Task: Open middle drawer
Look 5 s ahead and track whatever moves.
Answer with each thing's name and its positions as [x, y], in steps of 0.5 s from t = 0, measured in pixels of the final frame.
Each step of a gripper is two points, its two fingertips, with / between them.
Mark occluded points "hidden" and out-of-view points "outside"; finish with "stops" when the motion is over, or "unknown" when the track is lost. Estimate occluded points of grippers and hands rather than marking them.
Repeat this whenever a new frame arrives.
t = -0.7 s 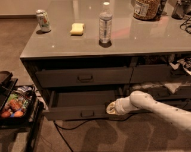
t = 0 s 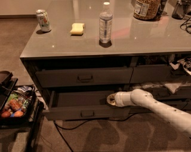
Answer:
dark gray drawer with metal handle: [86, 103] [86, 103] [86, 103] [86, 103] [86, 103] [86, 103] [86, 103] [86, 103] [86, 105] [86, 107] [86, 109]
robot gripper: [107, 99]/[107, 101] [110, 97]/[110, 99] [113, 95]/[113, 97] [115, 95]/[115, 98] [114, 97]/[114, 99] [113, 97]/[113, 99] [113, 99]/[113, 101] [113, 100]/[113, 103] [113, 104]/[114, 106] [111, 107]/[112, 109] [110, 109]/[111, 111]

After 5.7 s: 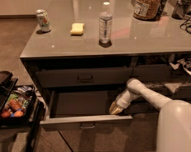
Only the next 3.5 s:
dark gray drawer with metal handle: [86, 109] [86, 111] [86, 114] [87, 119] stops
robot gripper: [110, 112]/[111, 114] [110, 116]/[111, 118] [110, 121]/[112, 123] [110, 127]/[111, 129] [111, 119]/[112, 121] [120, 111]/[120, 113] [127, 107]/[127, 109] [131, 106]/[131, 108]

